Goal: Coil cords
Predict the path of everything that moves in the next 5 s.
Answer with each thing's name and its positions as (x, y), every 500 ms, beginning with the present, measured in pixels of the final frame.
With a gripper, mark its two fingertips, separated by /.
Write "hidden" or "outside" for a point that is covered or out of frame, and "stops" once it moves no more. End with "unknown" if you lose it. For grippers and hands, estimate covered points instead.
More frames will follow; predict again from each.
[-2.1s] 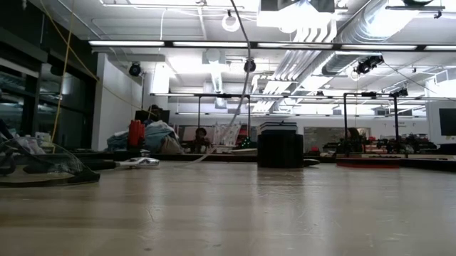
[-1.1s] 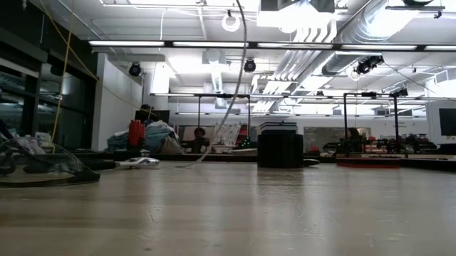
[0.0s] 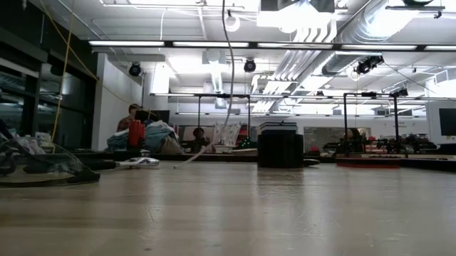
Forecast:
white cord: (231, 95) (230, 96) (229, 96) (229, 97) (229, 97) (226, 94) (216, 91) (207, 92) (203, 89) (211, 86) (208, 85)

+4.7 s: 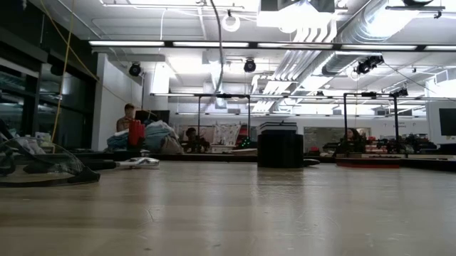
white cord: (218, 85) (201, 85) (217, 81) (170, 103) (220, 93) (202, 99) (199, 100) (205, 99) (211, 99) (212, 94) (210, 88)
robot's right gripper: outside outside outside outside outside outside outside outside/(223, 1) outside outside outside

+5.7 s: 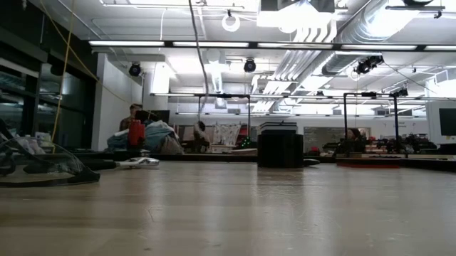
white cord: (206, 80) (206, 74) (222, 73) (226, 72) (229, 72) (213, 75) (216, 78) (222, 81) (225, 82) (227, 83) (224, 84)
robot's right gripper: outside outside outside outside outside outside outside outside/(262, 1) (239, 2)/(243, 8) (243, 9)/(247, 15) (246, 11)/(248, 17)

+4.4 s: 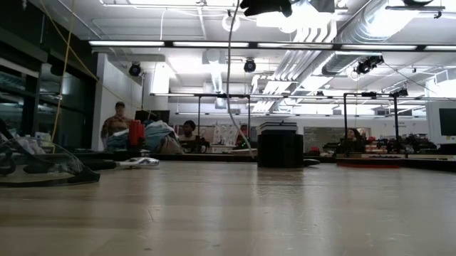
white cord: (228, 82) (224, 83) (223, 82) (223, 76) (223, 72) (220, 74) (218, 75) (193, 65) (185, 57) (189, 48) (190, 38)
robot's right gripper: (243, 9)/(246, 15) (246, 11)/(248, 17) (249, 14)/(250, 19) (242, 19)/(243, 24) (230, 13)/(232, 22) (223, 2)/(226, 13) (224, 6)/(226, 11) outside outside outside outside

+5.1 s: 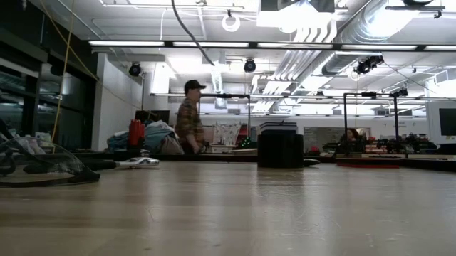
white cord: (190, 36) (181, 24) (172, 14) (146, 17) (141, 33) (215, 77) (245, 93) (224, 83) (226, 88) (224, 94) (223, 87)

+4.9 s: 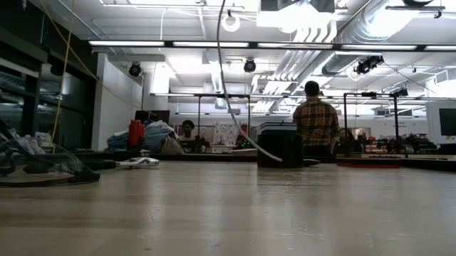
white cord: (224, 90) (222, 73) (240, 53) (228, 55) (233, 49) (233, 56) (239, 51) (236, 55) stops

